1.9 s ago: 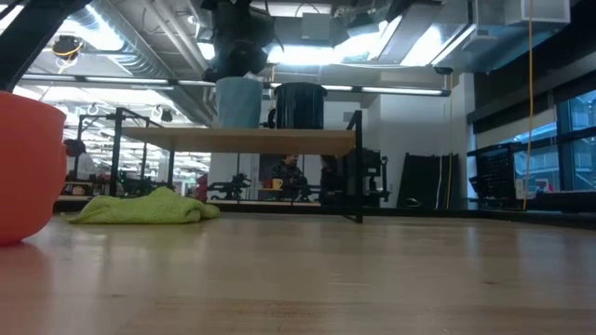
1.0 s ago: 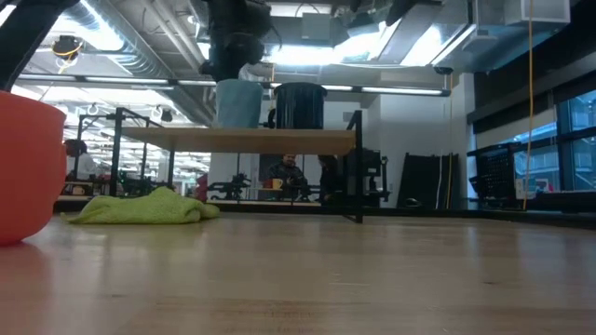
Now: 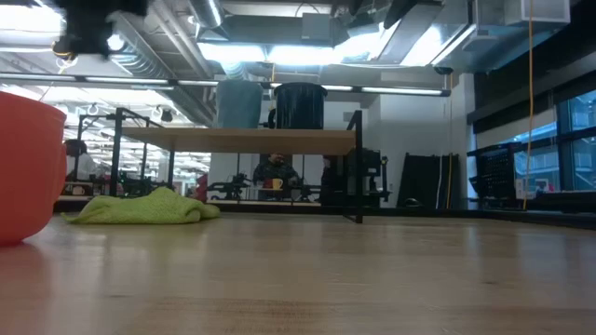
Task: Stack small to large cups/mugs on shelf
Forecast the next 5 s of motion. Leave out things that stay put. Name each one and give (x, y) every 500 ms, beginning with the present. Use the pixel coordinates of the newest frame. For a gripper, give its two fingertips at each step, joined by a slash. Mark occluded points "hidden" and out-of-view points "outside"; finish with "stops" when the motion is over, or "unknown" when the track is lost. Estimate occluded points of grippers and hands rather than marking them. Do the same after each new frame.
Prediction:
orange mug: (21, 167) (21, 167) (21, 167) (25, 159) (46, 117) (68, 75) (96, 58) (135, 78) (174, 98) (178, 103) (176, 104)
robot's left gripper: (114, 58)/(115, 52) (33, 73)/(30, 66) outside outside outside outside (119, 40)/(119, 40) (151, 73)/(151, 73) (166, 95)/(166, 95) (168, 101)/(169, 100) (173, 68)/(177, 65)

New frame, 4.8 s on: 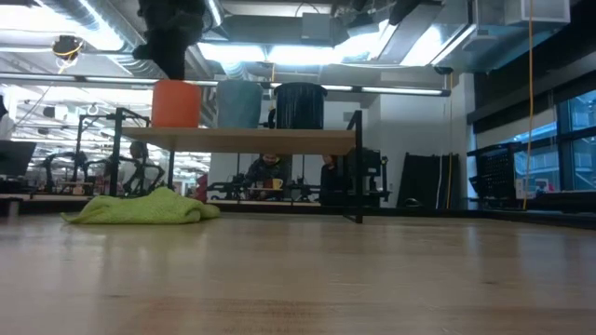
robot's left gripper: (176, 84)/(180, 82) outside outside outside (112, 44)/(104, 31) (98, 44)/(89, 30) (126, 62)/(119, 49) (126, 60)/(120, 48) (118, 53)/(111, 39) (122, 60)/(114, 48) (106, 48)/(95, 36)
robot's right gripper: (360, 14)/(392, 28) outside outside outside (448, 35)/(456, 57) (438, 41)/(446, 64) outside outside outside (458, 39)/(451, 55) (457, 129)/(453, 136)

